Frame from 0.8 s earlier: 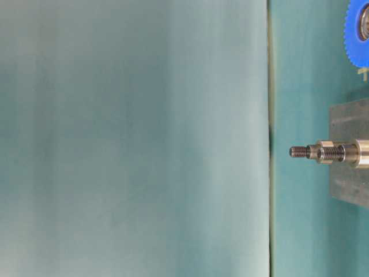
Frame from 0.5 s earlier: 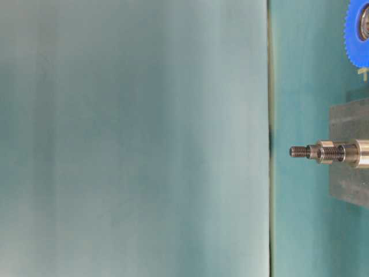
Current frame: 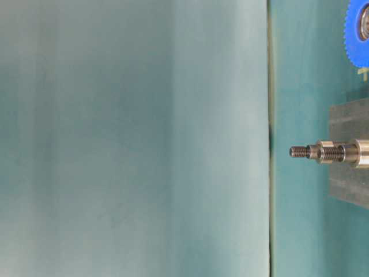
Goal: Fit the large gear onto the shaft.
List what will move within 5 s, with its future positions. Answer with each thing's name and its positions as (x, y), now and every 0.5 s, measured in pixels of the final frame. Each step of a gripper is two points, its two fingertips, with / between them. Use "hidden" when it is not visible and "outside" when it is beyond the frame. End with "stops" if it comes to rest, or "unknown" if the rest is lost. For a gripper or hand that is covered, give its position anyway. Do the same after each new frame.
large blue gear: (368, 24) (368, 24) (368, 24) (368, 24) (368, 24) (368, 24) (367, 24) (339, 45) (281, 113) (286, 134) (289, 149)
black robot gripper: outside outside (348, 27)/(345, 24) (355, 25)/(352, 22) (362, 24)/(360, 20) (368, 23)/(367, 18) (368, 24)/(366, 20) (339, 43)/(336, 40) (280, 112)/(278, 109) (285, 134)/(282, 130) (289, 149)/(286, 147)

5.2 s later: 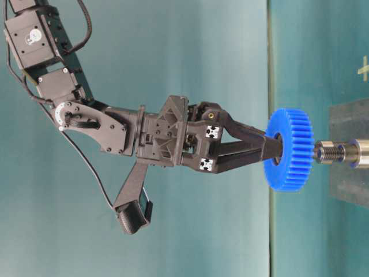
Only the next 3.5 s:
large blue gear: (289, 149) (289, 150) (287, 154) (300, 153) (307, 152) stops
black robot gripper: (289, 149)/(286, 147) (288, 150)/(285, 147) (287, 153)/(284, 150) (289, 153)/(285, 148) (288, 153)/(283, 147) (283, 152)/(279, 148) (279, 151)/(276, 148) (276, 151)/(273, 148)

